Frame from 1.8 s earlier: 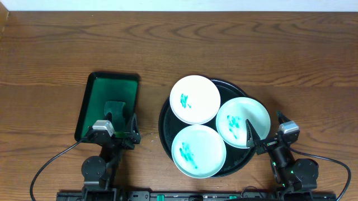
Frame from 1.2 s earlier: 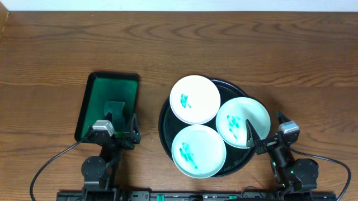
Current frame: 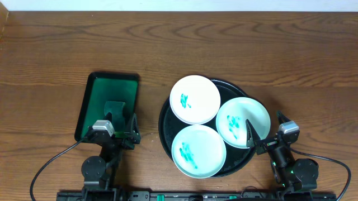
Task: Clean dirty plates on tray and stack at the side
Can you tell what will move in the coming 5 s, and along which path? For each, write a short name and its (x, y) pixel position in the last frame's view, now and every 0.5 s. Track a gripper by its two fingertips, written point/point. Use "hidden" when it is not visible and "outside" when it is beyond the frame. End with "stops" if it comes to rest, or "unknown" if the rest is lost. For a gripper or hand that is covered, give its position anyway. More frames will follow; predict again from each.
robot's left gripper: (112, 115)/(134, 114) (112, 115)/(134, 114) (112, 115)/(134, 114) (112, 115)/(134, 114) (111, 116)/(134, 116) (113, 120)/(135, 119) (109, 122)/(133, 119) (104, 127)/(130, 120) (115, 123)/(140, 115) stops
robot's right gripper: (247, 120)/(275, 112) (247, 120)/(275, 112) (247, 120)/(275, 112) (247, 120)/(275, 112) (247, 120)/(275, 112) (247, 120)/(275, 112) (247, 120)/(275, 112) (247, 120)/(275, 112) (247, 120)/(275, 112) (235, 130)/(259, 115) (224, 159)/(233, 136)

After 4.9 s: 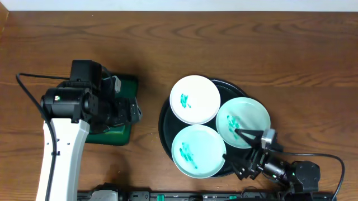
robot's left gripper: (114, 122)/(140, 114) (114, 121)/(140, 113) (114, 120)/(140, 112) (114, 120)/(141, 111) (114, 120)/(141, 112) (114, 120)/(141, 112) (112, 111)/(138, 103) (108, 105)/(133, 98) (110, 107)/(134, 100) (110, 107)/(133, 100) (113, 107)/(124, 104)
robot's right gripper: (224, 156)/(234, 133) (231, 140)/(251, 126) (255, 118)/(285, 116) (242, 103)/(267, 103) (252, 100)/(264, 102) (259, 99)/(259, 99) (226, 97)/(253, 96) (211, 97)/(234, 95) (204, 97)/(222, 95) (208, 99)/(215, 98) (212, 98)/(212, 98)

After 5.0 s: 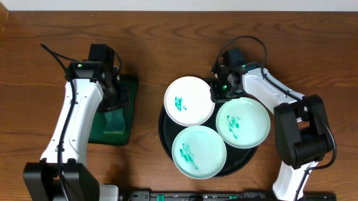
robot's left gripper: (113, 107)/(124, 104) (104, 113)/(122, 108) (106, 120)/(121, 116) (112, 116)/(126, 113) (104, 119)/(117, 113) (108, 117)/(119, 112) (112, 117)/(118, 115) (116, 121)/(118, 121) (111, 125)/(126, 118) (107, 119)/(123, 112) (109, 117)/(122, 112)

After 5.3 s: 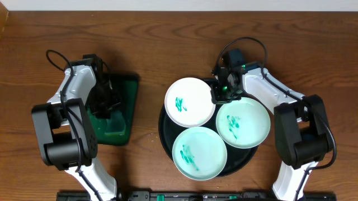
green sponge: (116, 118) (116, 118) (116, 118) (116, 118) (116, 118) (116, 118) (116, 117) (115, 117) (114, 114) (110, 107) (104, 89)
robot's left gripper: (110, 118)/(122, 112) (114, 115)/(116, 114) (106, 120)/(126, 110) (111, 118)/(121, 113) (115, 116)/(116, 116) (108, 121)/(124, 114) (109, 119)/(123, 113) (117, 119)/(118, 118) (112, 109)/(114, 108) (112, 115)/(114, 114) (98, 94)/(99, 94)

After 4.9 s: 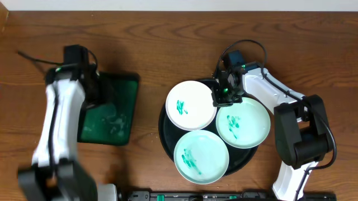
green sponge: (105, 91) (100, 82) (95, 74) (95, 74) (107, 85) (147, 96) (187, 105) (186, 107) (187, 109) (190, 109) (194, 109)
robot's left gripper: (102, 99)/(104, 98) (91, 79)/(92, 78) (89, 76)/(91, 76) (89, 76)/(90, 75) (105, 95)/(107, 95) (149, 94)/(150, 94) (192, 105)/(194, 105) (195, 114)/(196, 114) (177, 107)/(178, 107) (179, 105)/(181, 105) (196, 111)/(197, 111)

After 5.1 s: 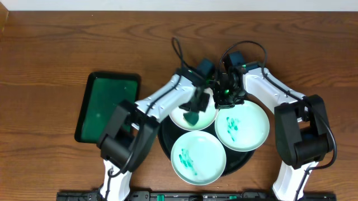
white plate: (194, 106) (193, 108) (192, 113) (192, 113) (192, 113) (192, 113) (193, 111) (203, 104) (207, 101) (209, 99) (210, 98)
mint green plate with long smear: (199, 157) (200, 160) (211, 161) stops
green sponge: (195, 109) (181, 96) (179, 106) (199, 107) (183, 105) (179, 102) (158, 102) (126, 101) (118, 102) (115, 104) (113, 106)
robot's left gripper: (195, 107)/(196, 107) (178, 95)/(179, 95) (180, 105)/(182, 105) (201, 105)/(203, 105) (186, 105)/(187, 104) (177, 102)/(179, 102) (158, 98)/(160, 98) (121, 99)/(123, 99) (110, 102)/(112, 101) stops
robot's right gripper: (216, 107)/(216, 107) (216, 108)/(216, 108) (215, 109)/(215, 109) (215, 109)/(215, 109) (215, 109)/(215, 109) (215, 108)/(215, 108) (215, 107)/(215, 107) (225, 93)/(225, 93) (227, 91)/(227, 91) (221, 89)/(221, 89) (224, 85)/(224, 85)

